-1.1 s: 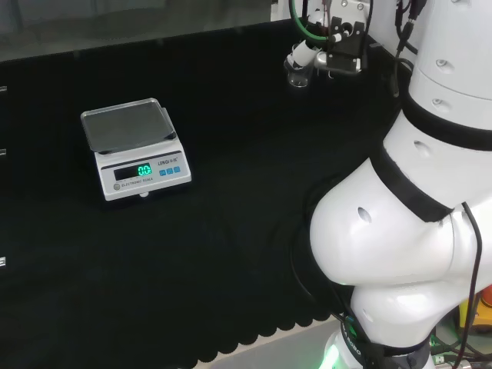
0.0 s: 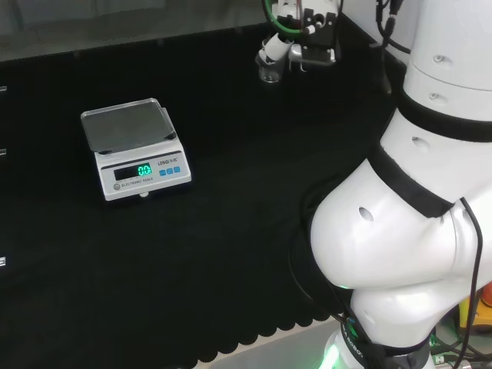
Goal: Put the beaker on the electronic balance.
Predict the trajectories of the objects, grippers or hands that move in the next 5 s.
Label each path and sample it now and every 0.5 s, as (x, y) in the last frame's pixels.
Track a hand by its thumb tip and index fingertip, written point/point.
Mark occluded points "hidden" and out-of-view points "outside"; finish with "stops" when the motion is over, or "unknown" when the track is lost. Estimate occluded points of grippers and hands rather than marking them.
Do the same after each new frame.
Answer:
clear glass beaker: (270, 66) (234, 69) (199, 71) (169, 78) (144, 88) (134, 97) (126, 105) (127, 108) (129, 111) stops
white robot hand: (262, 62)/(281, 55) (227, 65)/(246, 56) (192, 67)/(210, 58) (163, 75)/(180, 65) (138, 86)/(153, 75) (127, 97)/(143, 83) (119, 106)/(135, 91) (120, 111)/(136, 94) (122, 113)/(138, 97) stops

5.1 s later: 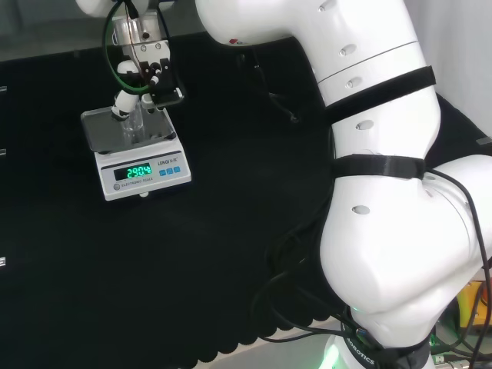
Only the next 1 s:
white robot hand: (118, 116)/(140, 98) (111, 114)/(146, 95) (115, 106)/(159, 91)

